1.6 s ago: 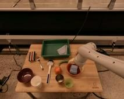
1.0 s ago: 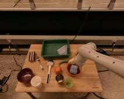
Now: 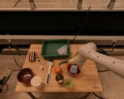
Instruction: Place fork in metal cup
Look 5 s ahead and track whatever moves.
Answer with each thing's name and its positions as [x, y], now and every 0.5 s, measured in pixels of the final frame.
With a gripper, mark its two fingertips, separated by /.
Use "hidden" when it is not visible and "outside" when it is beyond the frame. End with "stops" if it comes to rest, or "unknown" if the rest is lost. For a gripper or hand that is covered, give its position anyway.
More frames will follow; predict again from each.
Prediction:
robot's right gripper: [80, 72]/[69, 65] [80, 72]/[69, 65] [80, 72]/[68, 65] [73, 66]/[62, 61] [64, 61]/[52, 58] [58, 61]/[46, 61] [55, 62]/[43, 63] [54, 62]/[42, 63] [53, 61]/[41, 63] [50, 60]/[38, 63] [47, 61]/[35, 65]

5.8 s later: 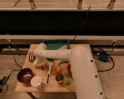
metal fork: [40, 64] [40, 64] [40, 64] [40, 64] [40, 63] [41, 62] [43, 62] [47, 61] [51, 61] [55, 60] [57, 61]
robot's right gripper: [46, 63]/[35, 67] [46, 64]/[35, 68] [43, 65]/[38, 67] [41, 66]/[40, 66] [41, 64]/[40, 64] [41, 63]/[40, 63] [43, 62]/[42, 62] [47, 61]/[46, 62] [53, 61]/[52, 61] [55, 62]/[55, 62] [58, 63]/[57, 63]

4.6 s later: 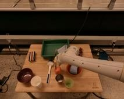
metal fork: [56, 60] [57, 62] [58, 63] [58, 65] [58, 66] [59, 67] [60, 67] [60, 68] [58, 71] stops
robot's right gripper: [56, 62]/[56, 62] [58, 64]/[57, 64] [60, 66]/[59, 66] [60, 70]/[59, 70] [59, 71]/[58, 71] [59, 72]/[59, 72] [60, 71]/[60, 71] [61, 73]/[61, 73] [59, 75]/[59, 75] [59, 75]/[59, 76] [60, 75]/[58, 76]

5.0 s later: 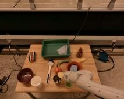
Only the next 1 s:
robot's right gripper: [60, 75]/[58, 76] [62, 75]/[54, 76] [64, 74]/[53, 77]

